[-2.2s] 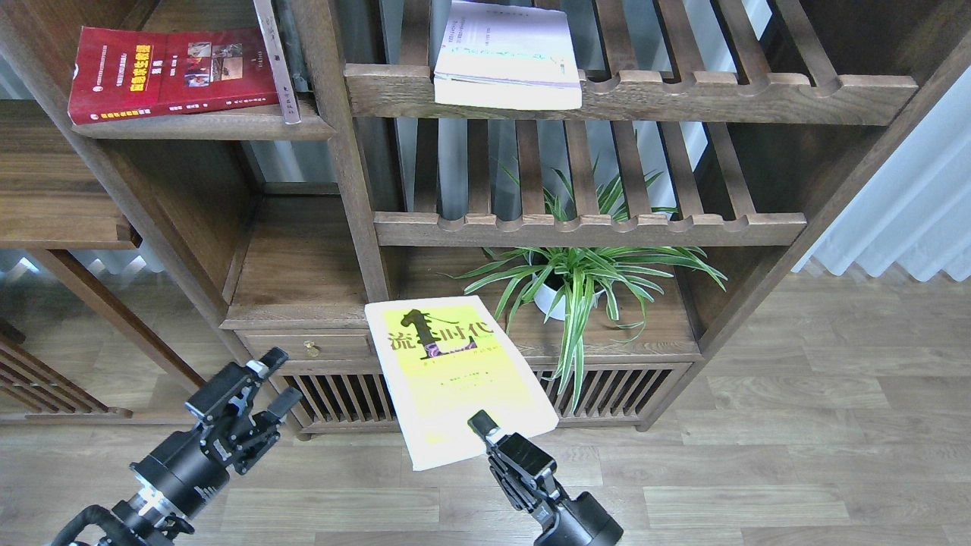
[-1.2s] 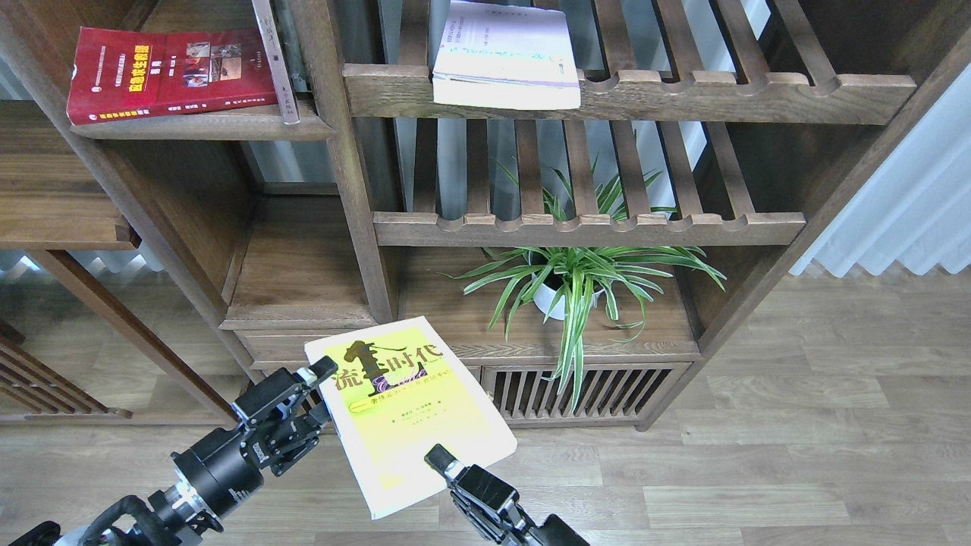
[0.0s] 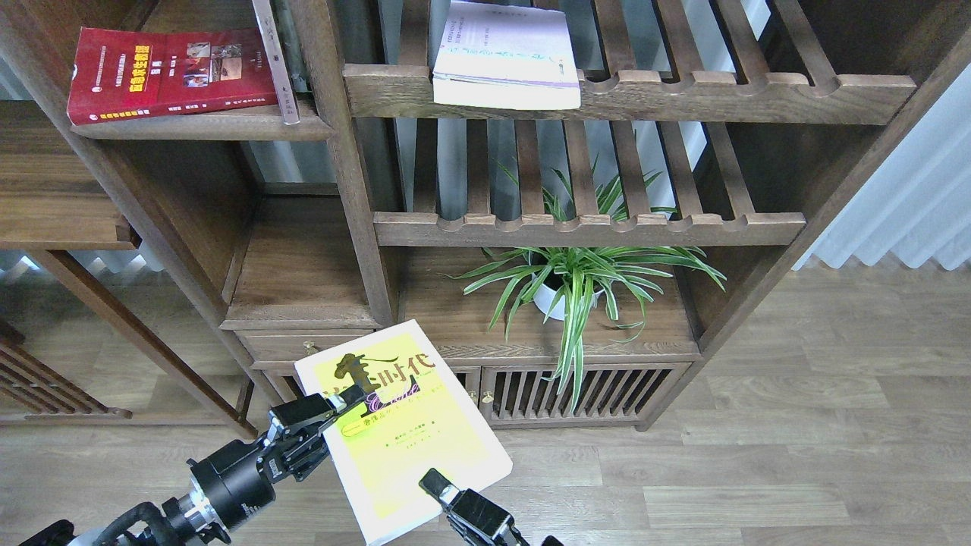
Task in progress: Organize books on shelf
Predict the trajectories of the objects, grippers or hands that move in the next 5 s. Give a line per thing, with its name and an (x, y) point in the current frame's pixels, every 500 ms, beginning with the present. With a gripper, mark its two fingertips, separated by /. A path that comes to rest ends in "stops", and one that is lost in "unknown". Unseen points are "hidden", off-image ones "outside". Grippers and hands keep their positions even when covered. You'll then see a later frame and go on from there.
yellow-green book: (402, 426) (390, 422) (351, 389) (270, 329) (205, 274) (187, 270) (185, 286) (182, 281) (193, 233) (231, 280) (231, 364)
robot's left gripper: (373, 395)/(376, 399) (365, 399)/(367, 402) (313, 351)/(315, 353) (248, 320)/(250, 323) (190, 263)/(192, 265) (165, 241)/(168, 243) (190, 284)/(191, 286) (154, 266)/(155, 267) (149, 163)/(151, 164) (222, 283)/(223, 284) (213, 344)/(215, 345)
robot's right gripper: (427, 466)/(423, 471) (463, 437)/(423, 480) (531, 401)/(478, 448) (533, 385)/(480, 430) (527, 371)/(474, 416) (524, 366)/(472, 412) (524, 363)/(472, 408) (527, 363)/(475, 408) stops

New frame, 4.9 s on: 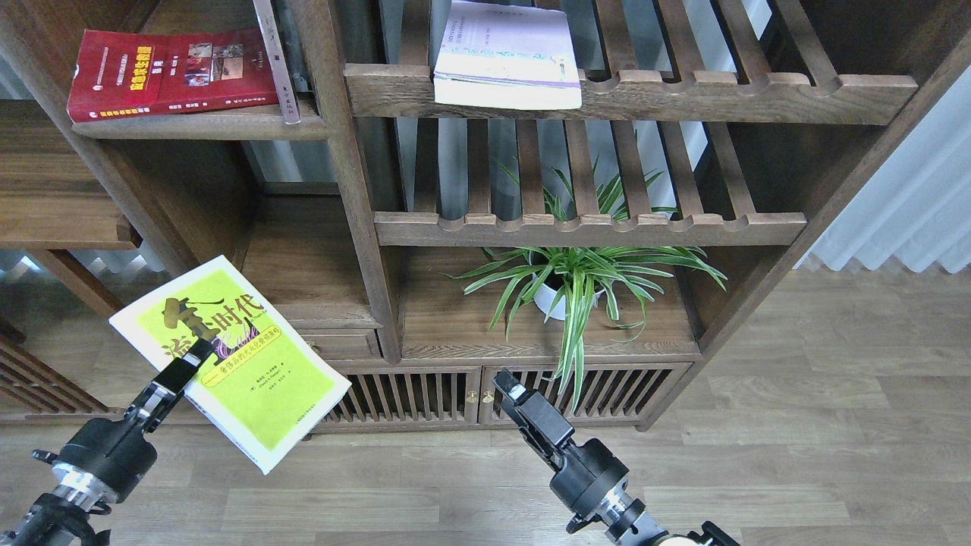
yellow-green book: (231, 361) (254, 360) (277, 354) (255, 340) (230, 332) (198, 323) (137, 285) (123, 170) (153, 53) (177, 19) (215, 22)
robot's left gripper: (213, 342)/(215, 343) (235, 337)/(237, 338) (258, 332)/(259, 333) (196, 301)/(198, 302) (238, 337)/(240, 338) (189, 311)/(191, 312) (124, 276)/(125, 277) (68, 103)/(70, 105) outside outside outside

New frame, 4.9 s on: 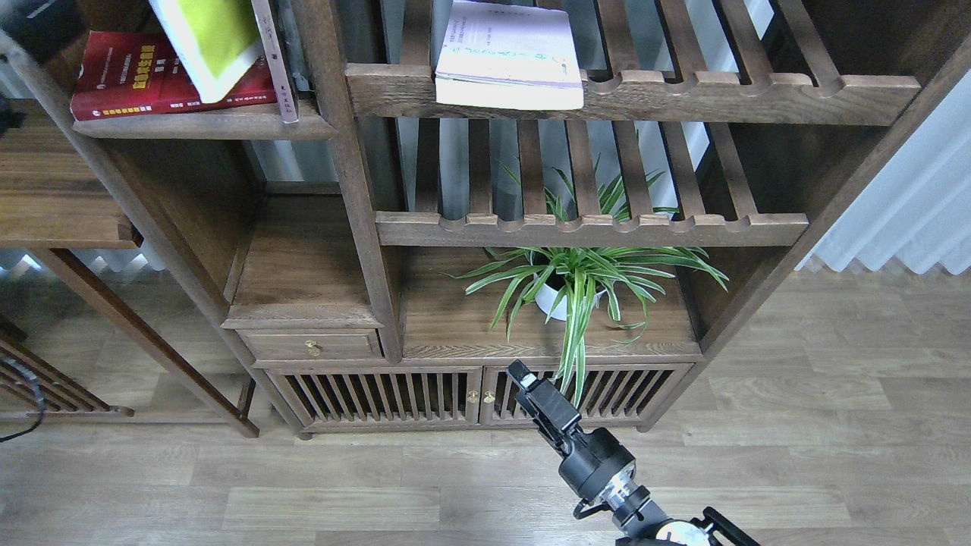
yellow-green book: (208, 23) (246, 21) (258, 23) (255, 24) (254, 26) (249, 30) stops
robot's left gripper: outside outside outside outside outside outside outside/(169, 27) (192, 110)/(262, 179) (267, 169)/(334, 219) (288, 259)/(348, 301) (307, 300)/(363, 340)
robot's right gripper: (542, 352)/(492, 392) (542, 351)/(492, 391) (542, 349)/(491, 389) (542, 346)/(490, 386) (544, 343)/(491, 382) (543, 343)/(490, 382) (544, 341)/(490, 380) (547, 333)/(493, 371) (551, 334)/(496, 371) (550, 332)/(495, 369) (556, 328)/(500, 364)

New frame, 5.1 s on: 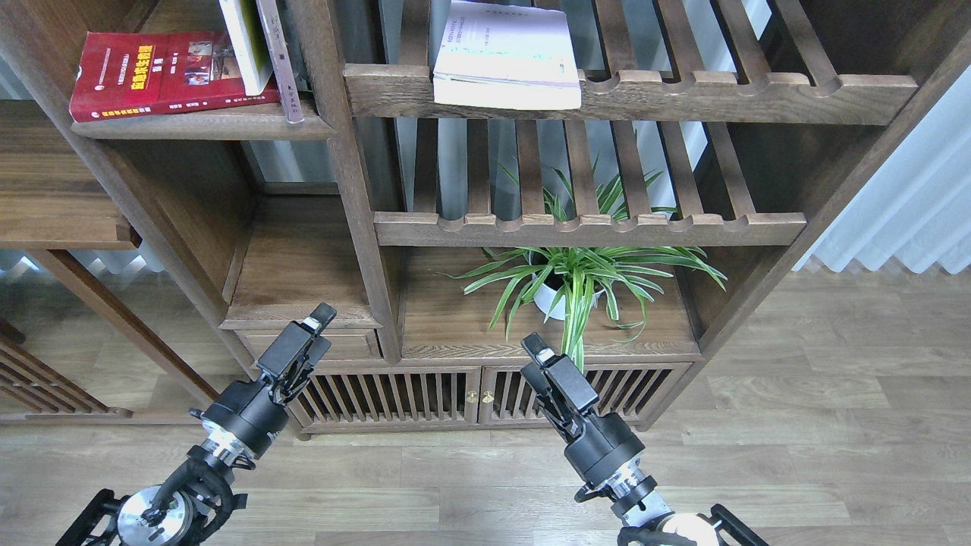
yellow-green book: (244, 30) (244, 30) (242, 30) (225, 28) (176, 21) stops
robot's left gripper: (309, 301)/(365, 341) (306, 318)/(363, 354) (286, 322)/(345, 352) (287, 323)/(346, 353) (288, 323)/(346, 353) (283, 321)/(342, 351) stops
robot's right gripper: (556, 328)/(500, 364) (566, 303)/(508, 334) (556, 238)/(489, 271) (500, 209)/(428, 257) (535, 133)/(461, 166) (545, 97)/(465, 125) (539, 88)/(461, 115) (542, 79)/(461, 105) (523, 97)/(447, 127) (529, 62)/(453, 93) (529, 64)/(466, 88)

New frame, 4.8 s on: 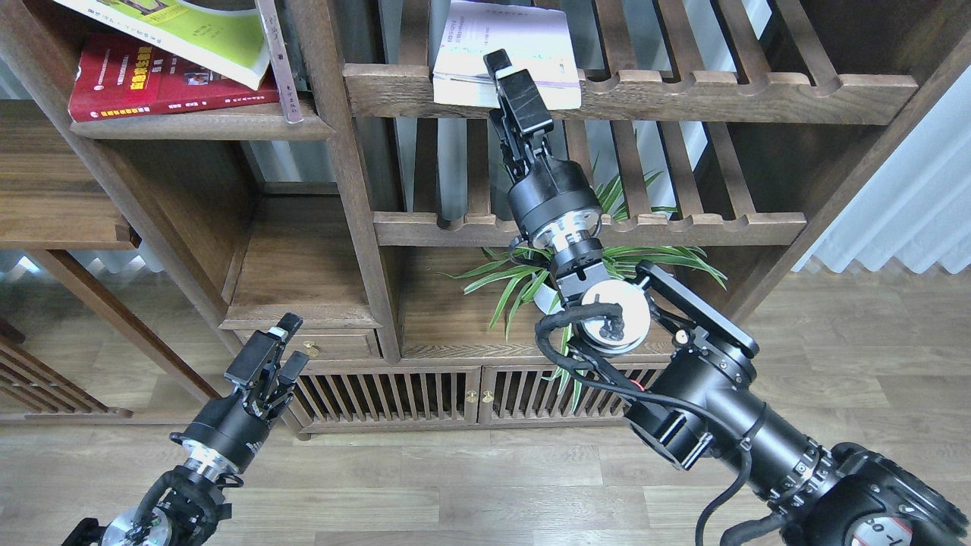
white book: (507, 56) (507, 56) (498, 43) (501, 45) (515, 86) (529, 128) (530, 195) (506, 268) (497, 287) (490, 291) (483, 295)
robot's left gripper: (280, 317)/(339, 347) (279, 318)/(339, 347) (271, 321)/(332, 349) (274, 321)/(333, 350) (259, 305)/(320, 332) (258, 288)/(319, 317) (296, 304)/(352, 338) (333, 269)/(389, 302) (366, 223)/(424, 262) (384, 230)/(439, 272) (412, 235)/(465, 279)
robot's right gripper: (532, 66)/(464, 92) (529, 49)/(479, 67) (492, 51)/(486, 53) (488, 42)/(484, 43) (499, 89)/(495, 91) (538, 169)/(533, 170) (526, 284)/(522, 286) (516, 312)/(512, 315) (508, 322)/(505, 324) (503, 324)/(499, 326) (494, 327)/(490, 329)

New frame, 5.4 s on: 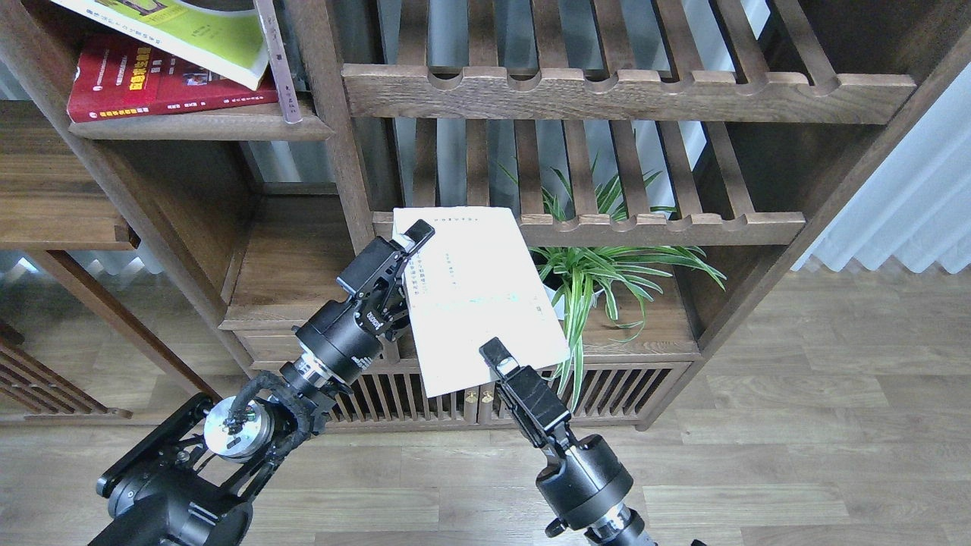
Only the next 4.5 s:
white book: (478, 297) (486, 295) (488, 291) (480, 289) (465, 294) (442, 304) (384, 285) (325, 267) (265, 282) (220, 335)
robot's left gripper: (425, 223)/(476, 266) (467, 240)/(491, 263) (478, 257)/(481, 259) (472, 262)/(475, 265) (443, 271)/(445, 274) (435, 282)/(437, 285) (379, 278)/(380, 280) (326, 231)/(327, 233) (255, 260)/(257, 261) (191, 308)/(193, 310)
robot's right gripper: (489, 332)/(485, 334) (488, 333)/(484, 335) (491, 328)/(486, 331) (523, 308)/(501, 321) (591, 284)/(524, 325) (631, 278)/(564, 314) (626, 266)/(559, 300) (612, 255)/(548, 290) (606, 256)/(542, 291) (593, 260)/(529, 293)

